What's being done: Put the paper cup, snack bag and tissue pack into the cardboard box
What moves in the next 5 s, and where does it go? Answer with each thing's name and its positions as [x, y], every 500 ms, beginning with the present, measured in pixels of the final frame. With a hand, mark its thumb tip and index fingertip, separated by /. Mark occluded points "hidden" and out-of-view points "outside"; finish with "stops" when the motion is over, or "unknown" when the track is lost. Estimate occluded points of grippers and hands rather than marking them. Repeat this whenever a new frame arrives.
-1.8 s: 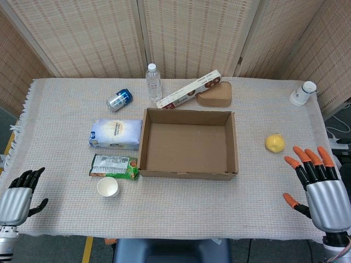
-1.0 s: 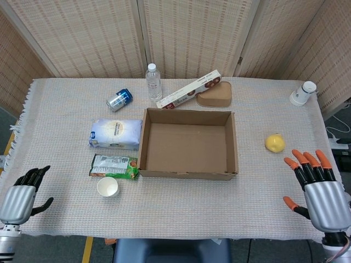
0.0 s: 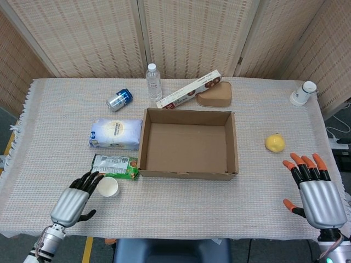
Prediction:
white paper cup: [109, 187] [109, 187] [108, 188] [104, 188] [112, 169] [156, 154] [184, 146] [190, 136] [194, 137] [188, 137] [189, 136]
left robot hand: [95, 210]/[103, 175] [103, 206]/[113, 177] [110, 202]/[119, 179] [108, 197]/[113, 180] [114, 178]/[124, 160] [156, 164]/[170, 146] [176, 157]/[191, 137] [146, 148]/[164, 119] [78, 178]/[88, 142] [95, 190]/[106, 161] [104, 185]/[114, 159]
right robot hand: [284, 201]/[284, 162] [285, 200]/[285, 160] [287, 199]/[287, 159] [289, 198]/[290, 159] [289, 198]/[290, 159] [290, 198]/[292, 158] [294, 196]/[297, 157] [294, 196]/[298, 157] [288, 200]/[290, 159] [291, 199]/[293, 158] [293, 197]/[296, 156]

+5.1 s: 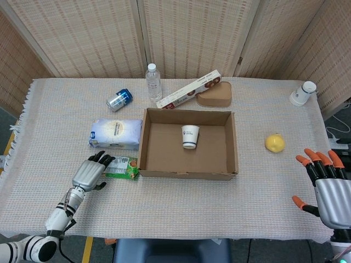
green snack bag: [114, 167] [114, 167] [115, 166] [110, 167] [104, 164] [125, 145] [160, 137] [175, 145] [170, 147] stops
left robot hand: [105, 184]/[115, 158] [106, 180]/[116, 155] [107, 175]/[113, 158] [103, 173]/[107, 159] [94, 170]/[99, 156] [111, 150]/[118, 133] [146, 140]/[155, 124] [165, 142]/[180, 118] [124, 134]/[140, 101] [100, 137]/[111, 104] [103, 140]/[115, 109]
right robot hand: [293, 197]/[297, 156] [293, 197]/[297, 156] [293, 196]/[297, 156] [293, 196]/[297, 155] [293, 196]/[298, 156] [295, 195]/[300, 155] [300, 194]/[307, 153] [304, 193]/[311, 152] [296, 194]/[301, 154] [291, 194]/[294, 155] [294, 192]/[298, 153]

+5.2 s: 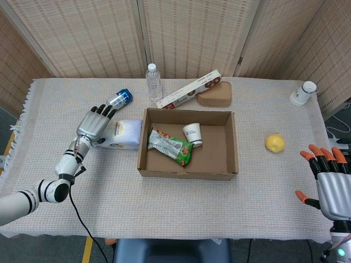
white paper cup: [193, 135] [193, 135] [193, 135] [194, 134] [196, 133] [197, 133] [197, 132] [202, 131] [209, 131] stops
pale blue tissue pack: [116, 134] [116, 134] [116, 134] [117, 127] [119, 115] [156, 117] [192, 139] [184, 138] stops
left robot hand: [105, 140]/[116, 110] [107, 144]/[117, 115] [106, 145]/[115, 119] [106, 137]/[113, 113] [103, 125]/[112, 100] [136, 123]/[150, 98] [173, 140]/[187, 119] [155, 138]/[174, 107] [94, 116]/[98, 80] [68, 152]/[69, 115] [45, 192]/[44, 155]
right robot hand: [296, 191]/[301, 152] [295, 189]/[299, 150] [296, 187]/[300, 149] [295, 188]/[299, 150] [291, 190]/[295, 150] [295, 191]/[301, 151] [305, 193]/[312, 153] [305, 194]/[312, 154] [299, 195]/[305, 156] [292, 198]/[295, 159] [285, 201]/[285, 163]

